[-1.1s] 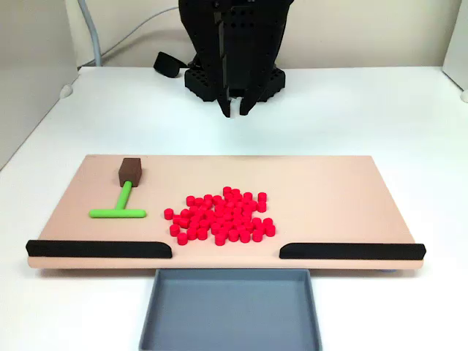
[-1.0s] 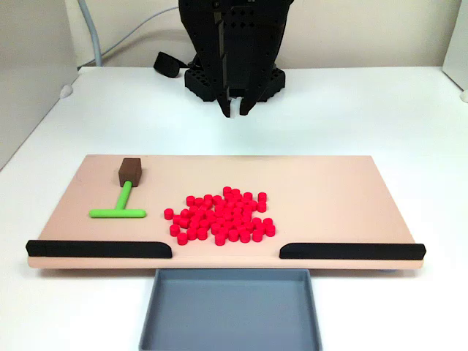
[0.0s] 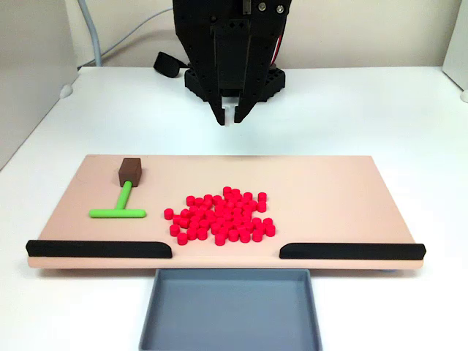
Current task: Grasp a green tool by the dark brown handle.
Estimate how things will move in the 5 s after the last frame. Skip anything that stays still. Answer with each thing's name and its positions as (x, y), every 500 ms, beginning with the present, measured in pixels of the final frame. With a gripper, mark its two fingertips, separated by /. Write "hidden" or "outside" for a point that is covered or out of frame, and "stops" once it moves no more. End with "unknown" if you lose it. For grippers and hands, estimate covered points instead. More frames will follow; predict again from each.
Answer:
gripper: (226, 123)/(227, 123) (217, 126)/(218, 126) (172, 127)/(172, 127) (136, 136)/(136, 136) (122, 141)/(124, 141) (111, 151)/(146, 152) (107, 163)/(142, 164) (115, 171)/(144, 173) (118, 174)/(145, 175) (118, 176)/(142, 176) (119, 176)/(132, 176)

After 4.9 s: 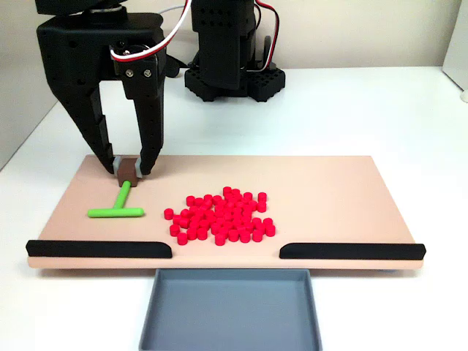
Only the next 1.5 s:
green T-shaped tool with brown handle: (122, 191) (124, 184) (179, 119) (233, 110)
gripper: (119, 176)/(134, 177) (122, 171)/(135, 171) (173, 106)/(186, 107) (223, 97)/(236, 97)

